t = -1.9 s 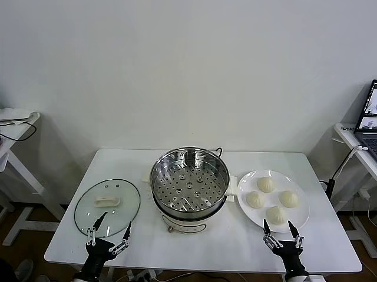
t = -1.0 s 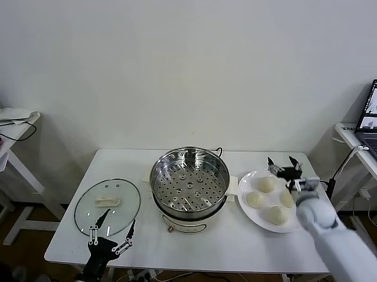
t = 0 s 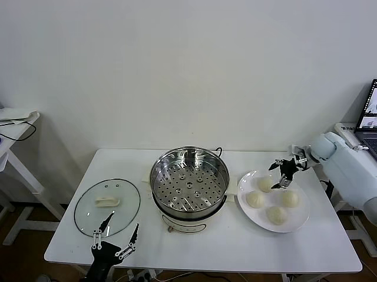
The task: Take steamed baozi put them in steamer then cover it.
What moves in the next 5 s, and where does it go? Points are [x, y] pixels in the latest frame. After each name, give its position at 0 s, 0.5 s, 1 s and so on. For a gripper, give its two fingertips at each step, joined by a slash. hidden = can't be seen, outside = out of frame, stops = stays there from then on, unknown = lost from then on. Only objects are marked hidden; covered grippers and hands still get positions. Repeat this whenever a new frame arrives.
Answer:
white steamed baozi: [266, 184] [266, 184] [266, 184] [261, 165] [217, 142] [197, 160] [190, 167] stops
robot's right gripper: [273, 172]/[276, 190] [268, 175]/[273, 193] [268, 175]/[272, 190] [251, 150]/[261, 164] [204, 141]/[222, 149] [188, 161]/[206, 165] [183, 165]/[202, 168] [183, 161]/[204, 165] [226, 140]/[241, 156] [263, 171]/[272, 190] [261, 185]/[268, 204]

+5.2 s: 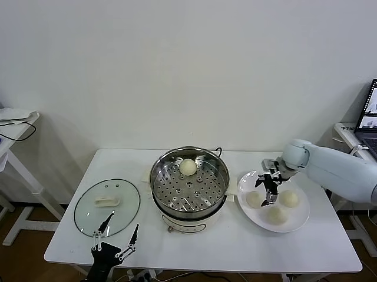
white steamed baozi: [255, 199] [255, 199] [242, 184] [225, 166] [202, 161] [177, 176] [170, 184] stops
robot's left gripper: [111, 214]/[138, 225] [111, 214]/[137, 225] [111, 213]/[137, 224] [113, 211]/[140, 222] [113, 208]/[139, 219] [113, 208]/[140, 219] [112, 208]/[138, 219] [110, 207]/[137, 217] [112, 209]/[139, 219] [111, 210]/[138, 221] [111, 211]/[138, 222]
robot's right gripper: [258, 187]/[264, 206] [255, 191]/[259, 207] [256, 182]/[261, 195] [237, 148]/[245, 162] [194, 157]/[201, 170] [174, 172]/[180, 185] [168, 176]/[176, 194] [177, 166]/[186, 186] [246, 155]/[256, 175] [280, 186]/[291, 207] [280, 200]/[289, 220]

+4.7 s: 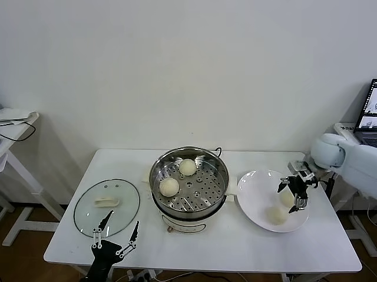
white steamed baozi: [277, 215] [277, 215] [277, 215] [274, 209] [242, 179] [217, 169] [203, 186] [196, 195] [194, 199] stops
robot's right gripper: [282, 193]/[292, 213] [278, 202]/[287, 222] [278, 207]/[284, 223] [273, 198]/[281, 213] [241, 158]/[254, 171] [204, 167]/[222, 172] [193, 188]/[212, 188] [190, 197]/[208, 195] [185, 201]/[208, 197] [190, 175]/[213, 177] [250, 147]/[264, 164]

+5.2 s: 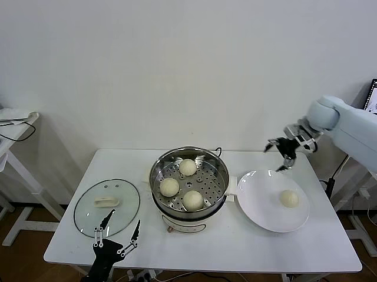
white steamed baozi: [289, 199] [289, 199] [289, 199] [284, 191] [272, 172] [242, 163] [214, 168] [208, 178] [210, 179] stops
robot's left gripper: [113, 210]/[139, 221] [112, 212]/[138, 223] [113, 213]/[139, 224] [114, 213]/[140, 224] [118, 212]/[144, 223] [119, 210]/[146, 222] [118, 210]/[144, 221] [118, 210]/[144, 221] [118, 210]/[144, 221] [116, 208]/[142, 219] [106, 199]/[132, 209]
robot's right gripper: [271, 154]/[282, 173] [287, 178]/[294, 197] [290, 189]/[295, 207] [290, 191]/[294, 205] [280, 170]/[286, 183] [239, 154]/[247, 167] [214, 162]/[221, 175] [208, 171]/[215, 184] [211, 172]/[218, 186] [210, 167]/[219, 186] [189, 144]/[193, 166]

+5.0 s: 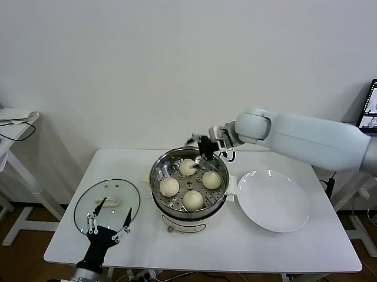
glass lid with white handle: [107, 208] [107, 208] [107, 208] [107, 208] [107, 208] [107, 208] [107, 208] [107, 208] [102, 203] [97, 179] [137, 159]
robot's left gripper: [106, 199]/[132, 209] [95, 188]/[121, 198] [98, 192]/[112, 205] [100, 194]/[107, 207] [99, 190]/[104, 203] [101, 186]/[106, 200] [102, 182]/[107, 195] [104, 187]/[107, 194] [102, 186]/[103, 188] [85, 159]/[86, 161] [126, 132]/[128, 135]
robot's right gripper: [189, 144]/[193, 166] [225, 98]/[207, 114] [275, 140]/[252, 143] [288, 167]/[265, 167] [293, 175]/[269, 174] [294, 178]/[270, 177] stops

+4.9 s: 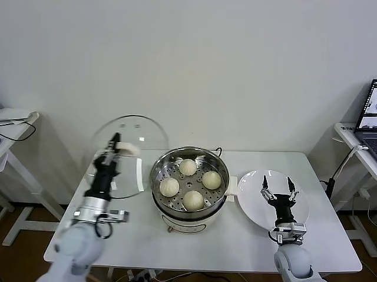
glass lid with white handle: [127, 157] [180, 167] [188, 176] [189, 178] stops
robot's left gripper: [111, 133]/[113, 135] [172, 139]/[174, 142] [186, 148]/[186, 151] [188, 151]/[188, 153] [188, 153]/[188, 155] [190, 154]/[190, 156] [189, 155]/[189, 158] [189, 151]/[189, 162] [181, 151]/[184, 169] [142, 146]/[158, 163] [107, 161]/[132, 170]

